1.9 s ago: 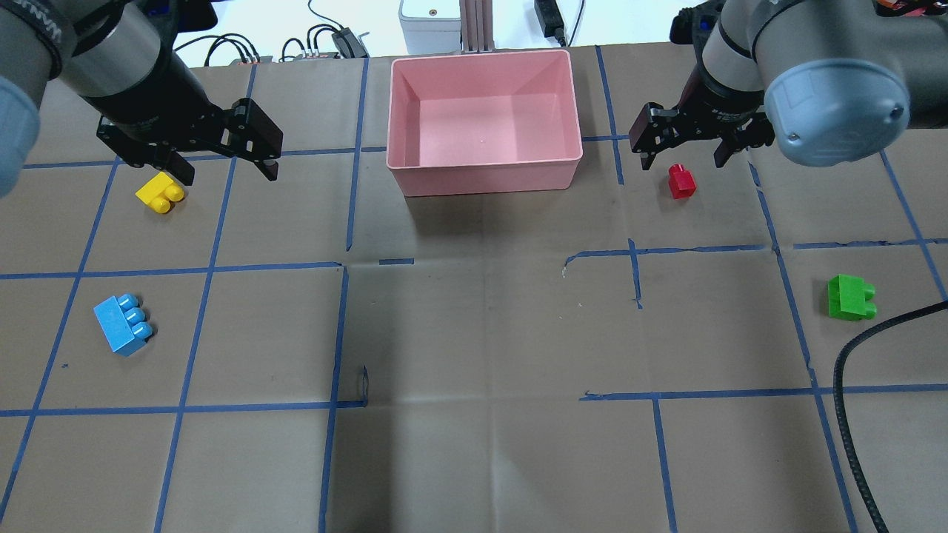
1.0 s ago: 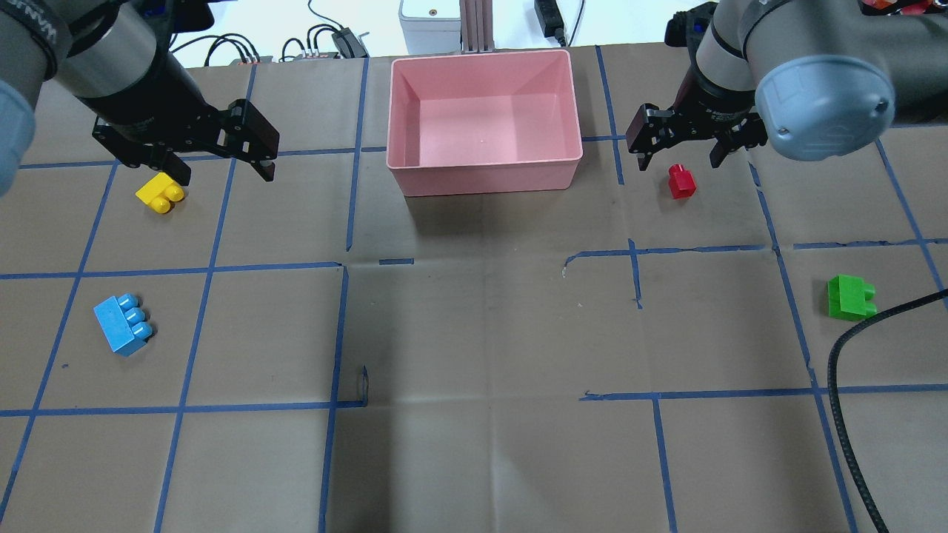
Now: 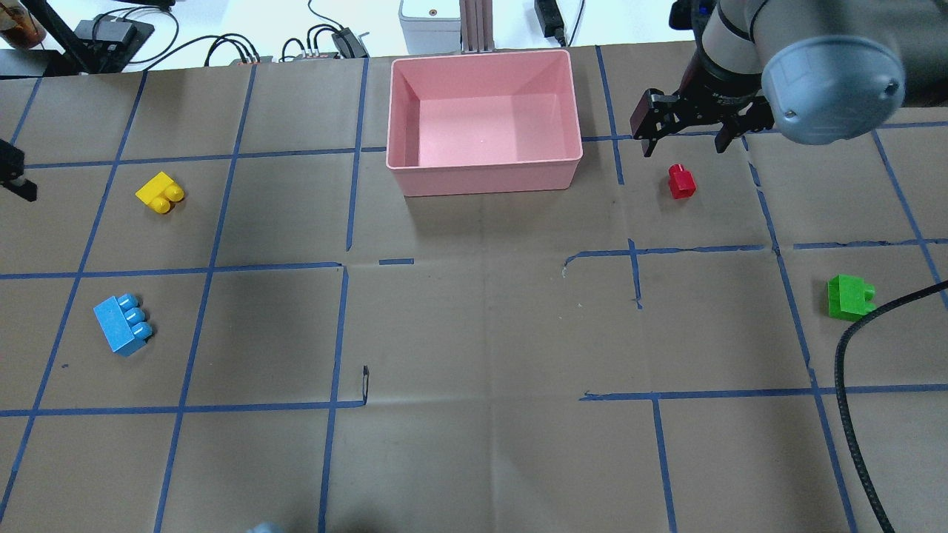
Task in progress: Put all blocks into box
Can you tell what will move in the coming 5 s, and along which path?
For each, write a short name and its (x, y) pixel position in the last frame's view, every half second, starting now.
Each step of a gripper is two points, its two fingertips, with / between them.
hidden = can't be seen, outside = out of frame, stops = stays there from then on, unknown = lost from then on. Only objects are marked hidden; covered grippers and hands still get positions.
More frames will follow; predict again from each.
blue block: (123, 324) (123, 324) (123, 324) (123, 324) (123, 324) (123, 324) (123, 324) (120, 326) (115, 322) (78, 266) (51, 202)
green block: (850, 298) (850, 298) (850, 298) (850, 298) (850, 298) (850, 298) (850, 298) (850, 299) (868, 279) (760, 193) (630, 104)
robot's left gripper: outside/(38, 199) outside outside/(20, 232) (31, 305)/(82, 264) (80, 326)/(125, 289) (99, 334)/(142, 298) (106, 336)/(146, 302) (114, 331)/(142, 307) (105, 323)/(134, 300) (57, 279)/(90, 255) (44, 205)/(83, 186)
robot's right gripper: (650, 152)/(717, 148) (747, 154)/(813, 151) (824, 202)/(886, 202) (839, 254)/(897, 256) (832, 281)/(885, 283) (830, 291)/(877, 292) (826, 300)/(870, 300) (832, 301)/(867, 302) (849, 263)/(886, 262) (768, 162)/(803, 149) (611, 114)/(640, 95)

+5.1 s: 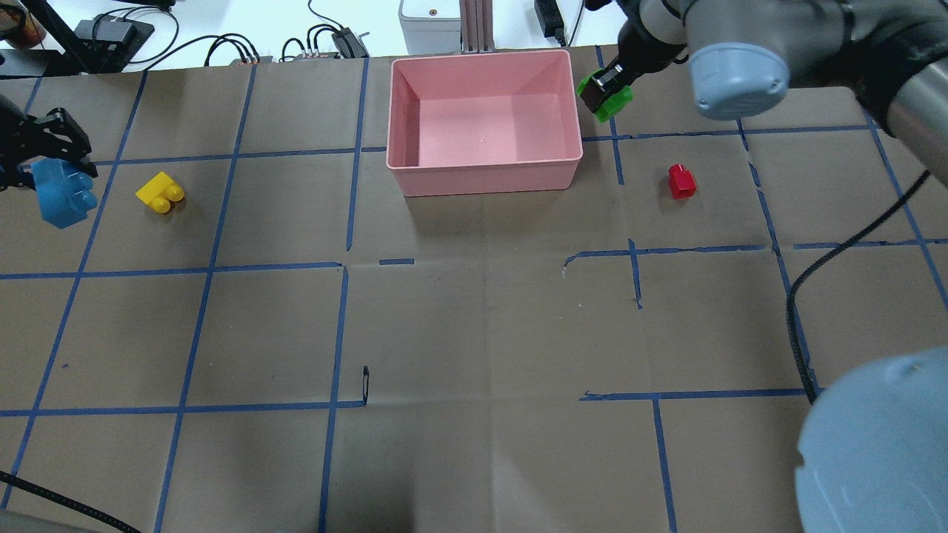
blue block: (62, 191) (163, 139) (256, 99) (339, 85) (377, 104) (415, 122) (431, 130) stops
green block: (604, 95) (547, 73) (540, 87) (542, 130) stops
robot's left gripper: (57, 194)/(96, 176) (165, 133)/(203, 124) (266, 91)/(301, 86) (334, 76)/(369, 71) (409, 95)/(442, 90) (419, 94)/(458, 88) (374, 64)/(428, 55) (236, 76)/(296, 65) (98, 116)/(157, 110) (63, 122)/(109, 139) (105, 144)/(137, 167)
robot's right gripper: (589, 106)/(617, 86) (531, 84)/(557, 64) (511, 63)/(543, 36) (527, 47)/(567, 15) (641, 97)/(689, 70) (691, 149)/(741, 129) (688, 163)/(735, 144) (677, 181)/(721, 165) (667, 183)/(710, 169) (664, 185)/(703, 172) (674, 181)/(692, 175)

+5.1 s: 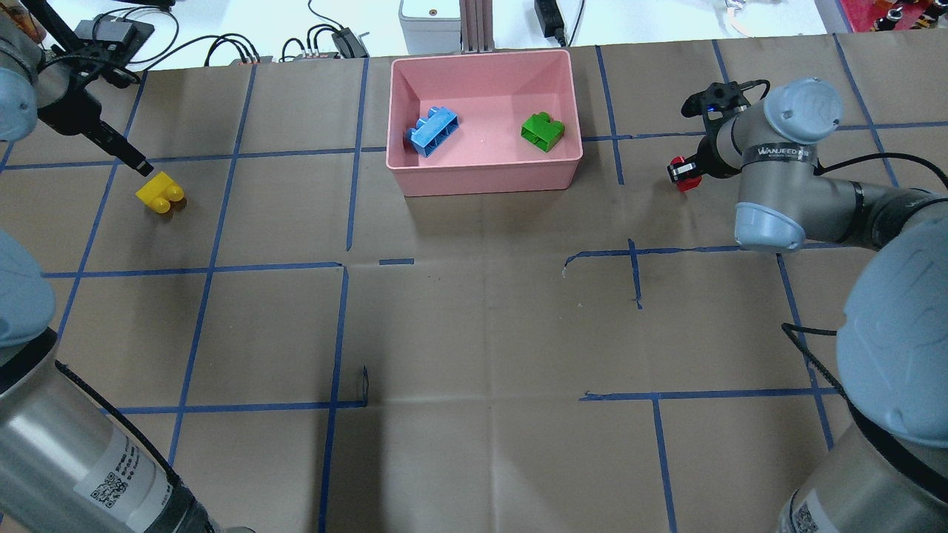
red block: (684, 173) (695, 141) (569, 89) (541, 105) (516, 123) stops
yellow block: (160, 191) (160, 191) (161, 192) (150, 181) (137, 170) (100, 130) (147, 101) (325, 76) (424, 95) (438, 144) (440, 157)
robot's left gripper: (115, 150)/(146, 172) (148, 181)/(175, 199) (151, 190)/(177, 207) (154, 191)/(172, 203) (136, 174)/(155, 187) (69, 131)/(98, 141) (127, 106)/(164, 104) (322, 82)/(357, 68) (418, 102)/(449, 89) (407, 101)/(452, 83) (350, 84)/(406, 66)
robot's right gripper: (676, 176)/(693, 170) (670, 122)/(688, 115) (549, 92)/(569, 87) (470, 79)/(502, 70) (481, 114)/(531, 100) (528, 123)/(588, 104) (569, 142)/(644, 124) (610, 200)/(686, 189) (649, 210)/(726, 205) stops

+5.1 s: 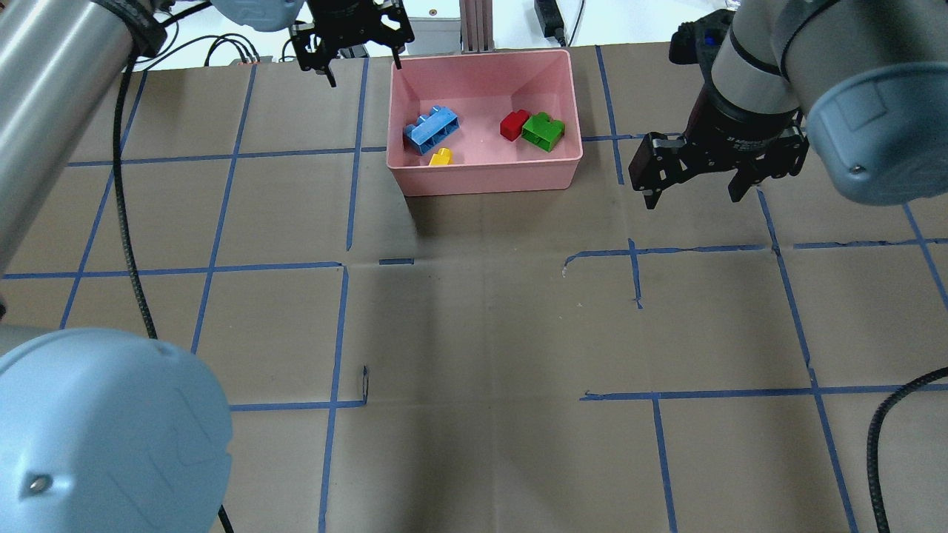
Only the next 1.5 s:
robot's left gripper: (331, 84)/(389, 67) (235, 122)/(303, 113) (218, 155)/(292, 145) (215, 161)/(290, 152)

